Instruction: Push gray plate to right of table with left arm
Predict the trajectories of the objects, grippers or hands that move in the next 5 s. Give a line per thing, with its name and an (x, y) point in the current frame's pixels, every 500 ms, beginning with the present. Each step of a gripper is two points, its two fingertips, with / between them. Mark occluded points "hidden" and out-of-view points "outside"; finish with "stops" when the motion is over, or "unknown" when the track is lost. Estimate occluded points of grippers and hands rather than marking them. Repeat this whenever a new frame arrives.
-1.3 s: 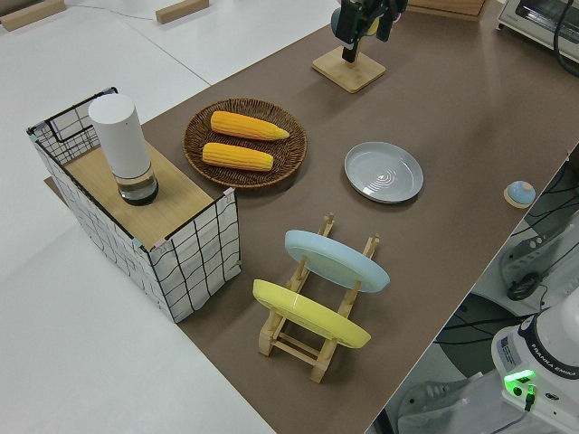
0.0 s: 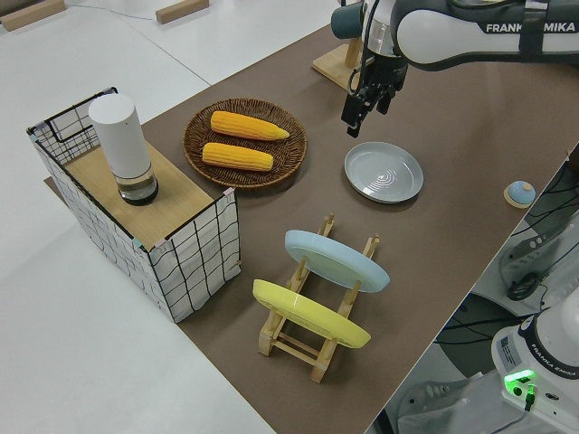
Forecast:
gray plate: (384, 172) (384, 172) (384, 172) (384, 172) (385, 173) (387, 172) (397, 164) (407, 155) (426, 134) (441, 119) (457, 104)
black robot gripper: (353, 135)/(382, 112) (354, 161)/(382, 139) (356, 188)/(383, 165) (359, 193)/(379, 176) (363, 198)/(375, 187) (367, 200)/(374, 194) (377, 189)/(383, 183) (388, 177)/(393, 171) (409, 154)/(413, 149) (427, 139)/(430, 136) (445, 124)/(448, 121)

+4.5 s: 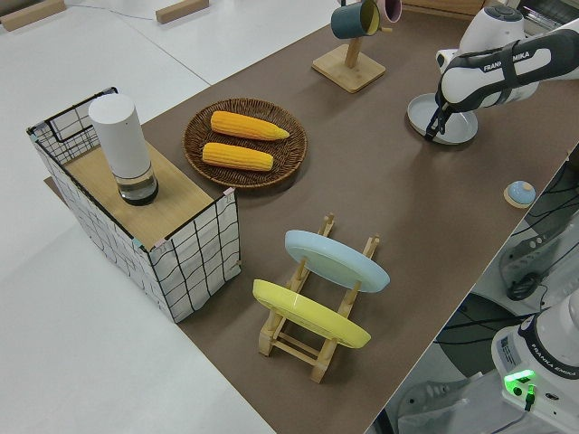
gray plate: (442, 118) (458, 103) (470, 93) (478, 88) (483, 86) stops
black robot gripper: (428, 138)/(432, 135) (446, 123)/(450, 120) (460, 112)/(464, 109) (468, 108)/(472, 105) (474, 108)/(477, 105) (472, 110)/(476, 106) (460, 107)/(464, 104) (432, 93)/(436, 90) (413, 90)/(427, 78) (395, 87)/(420, 66) (386, 74)/(415, 54)

